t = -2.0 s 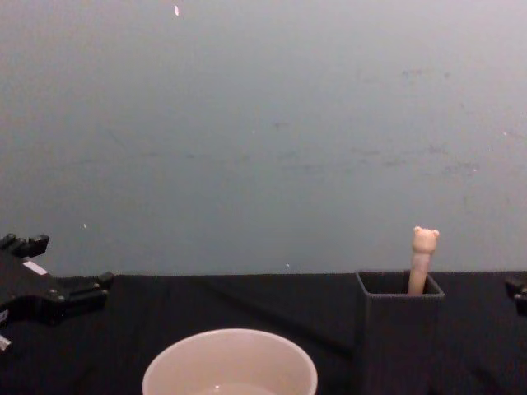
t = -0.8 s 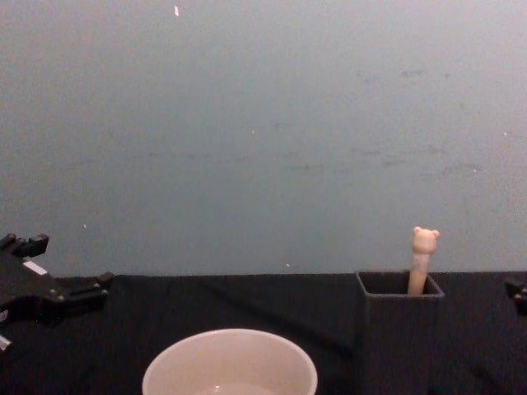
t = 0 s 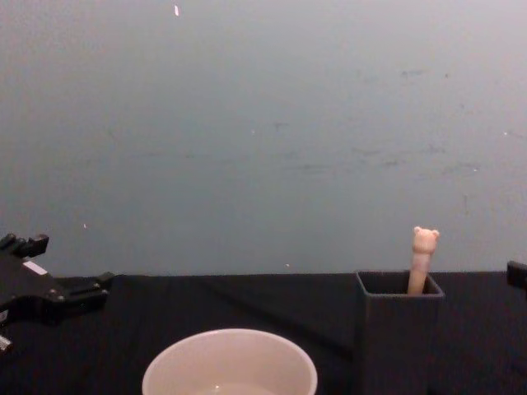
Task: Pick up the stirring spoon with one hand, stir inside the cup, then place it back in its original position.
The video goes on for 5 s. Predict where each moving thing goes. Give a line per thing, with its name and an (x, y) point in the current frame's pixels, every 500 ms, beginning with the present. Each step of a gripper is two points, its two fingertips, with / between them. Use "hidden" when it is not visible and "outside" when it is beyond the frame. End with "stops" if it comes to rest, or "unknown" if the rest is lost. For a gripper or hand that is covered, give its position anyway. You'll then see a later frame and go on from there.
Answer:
metal spoon with bear-shaped beige handle: (412, 312) (412, 312) (412, 312) (412, 312) (412, 312) (412, 312) (412, 312) (412, 312) (412, 312) (414, 311) (414, 301)
robot's right gripper: (515, 272)/outside (490, 288)/outside (449, 284)/(493, 256) (411, 266)/(454, 242) (395, 257)/(437, 236) (388, 261)/(430, 240) (389, 261)/(431, 241) (389, 260)/(431, 240) (392, 257)/(426, 241) (403, 253)/(418, 245) (407, 252)/(416, 247)

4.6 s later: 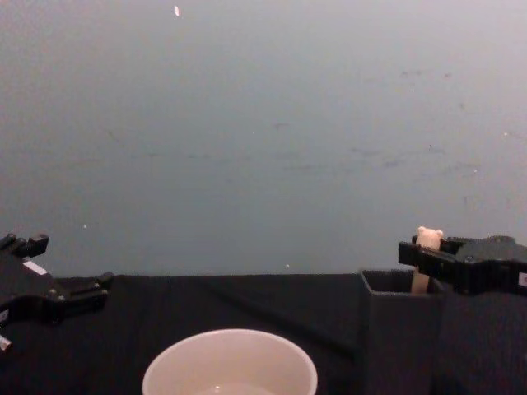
metal spoon with bear-shaped beige handle: (414, 311) (415, 299) (415, 286) (420, 238) (404, 181) (359, 179) (307, 236) (255, 294) (224, 312) (199, 319) (245, 306)
robot's right gripper: (406, 252)/(417, 246) (407, 252)/(416, 247) (408, 231)/(417, 227) (420, 170)/(429, 169) (413, 97)/(422, 97) (339, 97)/(348, 96) (268, 156)/(278, 152) (227, 221)/(237, 214) (183, 259)/(194, 249) (165, 255)/(177, 245) (212, 240)/(222, 232)

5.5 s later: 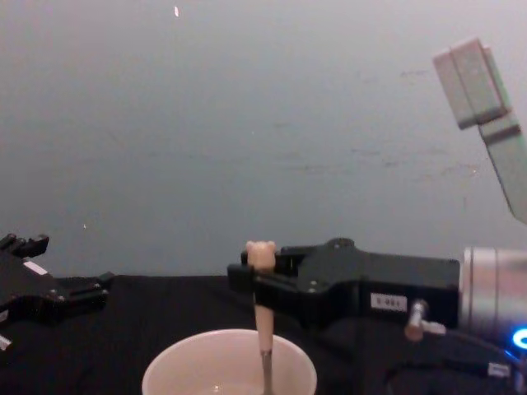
metal spoon with bear-shaped beige handle: (265, 346) (216, 372) (198, 342) (234, 333) (255, 344) (251, 350) (222, 345) (219, 346) (234, 351) (249, 357) (213, 340)
robot's right gripper: (235, 275)/(245, 265) (186, 302)/(197, 290) (168, 277)/(180, 268) (217, 270)/(227, 261) (245, 282)/(255, 273) (233, 295)/(243, 285) (191, 296)/(202, 286) (215, 256)/(226, 248) (255, 271)/(265, 263) (229, 289)/(240, 280) (192, 277)/(205, 269)

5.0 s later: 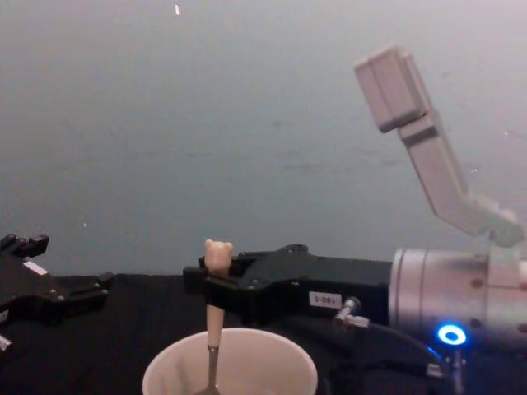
metal spoon with bear-shaped beige handle: (213, 340) (251, 323) (268, 332) (269, 303) (290, 255) (330, 199) (393, 175) (427, 199) (419, 230) (417, 265) (414, 291)
robot's right gripper: (192, 277)/(205, 269) (234, 261)/(245, 254) (251, 263)/(262, 256) (251, 244)/(262, 239) (280, 192)/(291, 191) (332, 126)/(342, 129) (405, 105)/(414, 109) (432, 134)/(440, 137) (421, 170)/(429, 171) (414, 208)/(423, 208) (410, 238)/(419, 237)

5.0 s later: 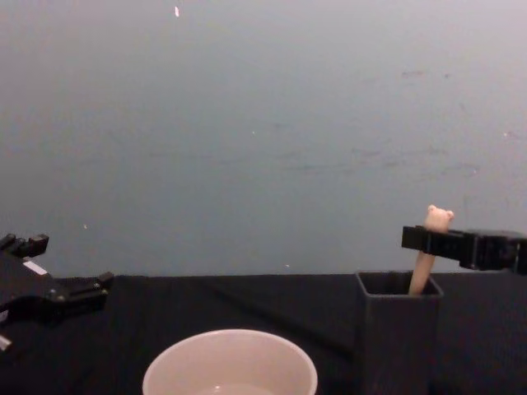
metal spoon with bear-shaped beige handle: (414, 291) (416, 304) (417, 306) (415, 308) (411, 312) stops
robot's right gripper: (410, 238)/(419, 237) (409, 252)/(418, 251) (409, 253)/(419, 252) (404, 252)/(420, 250) (393, 253)/(429, 248) (413, 192)/(461, 194) (457, 210)/(519, 202) (457, 295)/(520, 278) (456, 302)/(519, 285) stops

